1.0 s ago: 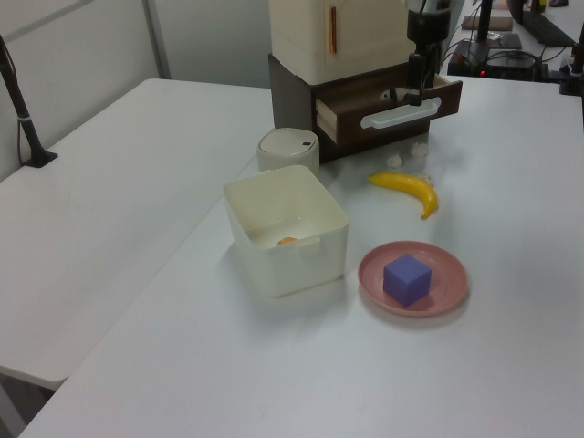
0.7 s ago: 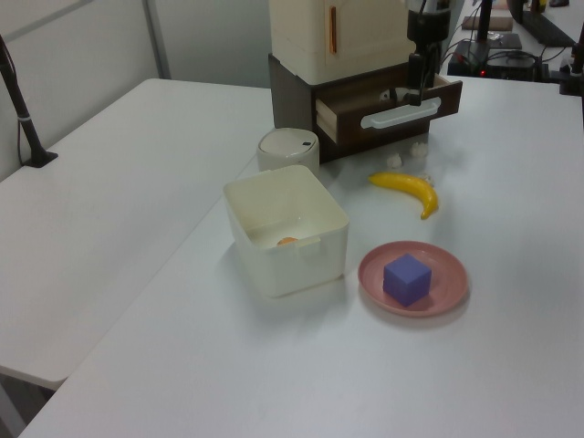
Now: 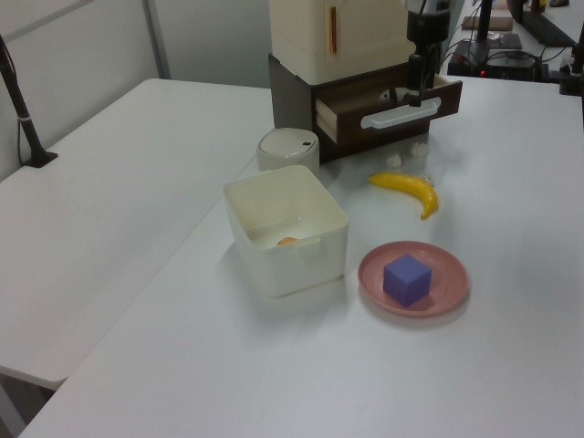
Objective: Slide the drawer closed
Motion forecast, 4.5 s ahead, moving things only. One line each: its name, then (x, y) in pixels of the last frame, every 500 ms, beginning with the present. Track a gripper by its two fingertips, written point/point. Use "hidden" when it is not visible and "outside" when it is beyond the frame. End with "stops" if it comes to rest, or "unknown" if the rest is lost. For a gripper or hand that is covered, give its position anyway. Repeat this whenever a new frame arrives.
dark wooden drawer with white handle: (390, 106) (390, 106) (390, 106) (389, 105) (388, 104) (376, 95) (366, 87) stops
gripper: (427, 88)/(415, 104) (424, 97)/(417, 107) (417, 103)/(412, 106) (408, 118)/(405, 119) (400, 129)/(398, 129) (390, 118)/(388, 118) (377, 101)/(375, 101) (381, 102)/(377, 103) (406, 110)/(402, 112) (418, 94)/(411, 108)

